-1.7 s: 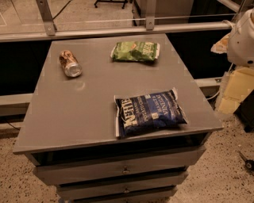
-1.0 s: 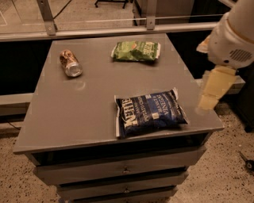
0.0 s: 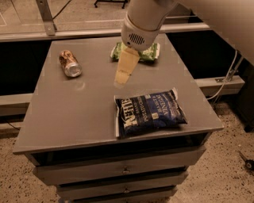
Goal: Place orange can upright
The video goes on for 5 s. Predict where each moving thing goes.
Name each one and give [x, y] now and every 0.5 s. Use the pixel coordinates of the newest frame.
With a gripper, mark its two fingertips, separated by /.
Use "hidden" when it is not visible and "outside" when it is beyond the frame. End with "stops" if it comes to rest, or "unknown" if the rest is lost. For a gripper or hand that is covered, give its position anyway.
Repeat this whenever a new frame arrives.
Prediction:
orange can: [71, 63] [71, 63] [71, 63] [71, 63] [71, 63] [71, 63] [71, 63] [71, 63] [71, 63] [71, 63] [72, 58]
robot gripper: [119, 86]/[126, 40] [113, 84]/[121, 39] [92, 73]/[105, 34] [68, 61]/[87, 31] [53, 59]/[78, 36] [51, 61]/[82, 41] [48, 63]/[86, 45] [48, 66]/[87, 49] [51, 69]/[82, 50] [61, 67]/[77, 54] [60, 60]/[77, 48]

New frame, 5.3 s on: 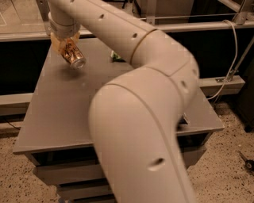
orange can: [72, 54] [75, 53] [77, 52] [79, 41] [75, 39] [74, 42] [80, 50] [89, 57] [93, 63] [95, 67] [95, 71]
robot gripper: [59, 53]/[76, 43] [61, 50]/[76, 40] [62, 46]/[75, 38] [66, 33]/[77, 25] [61, 32]/[74, 21] [59, 35]/[73, 23] [66, 43]/[79, 31] [76, 52]/[86, 38] [82, 59]/[90, 44] [83, 64]/[91, 48] [85, 73]/[94, 48]

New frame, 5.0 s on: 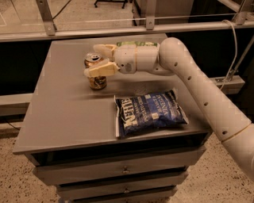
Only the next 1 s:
robot gripper: [85, 73]/[94, 48] [97, 81]/[109, 42] [114, 76]/[124, 38]

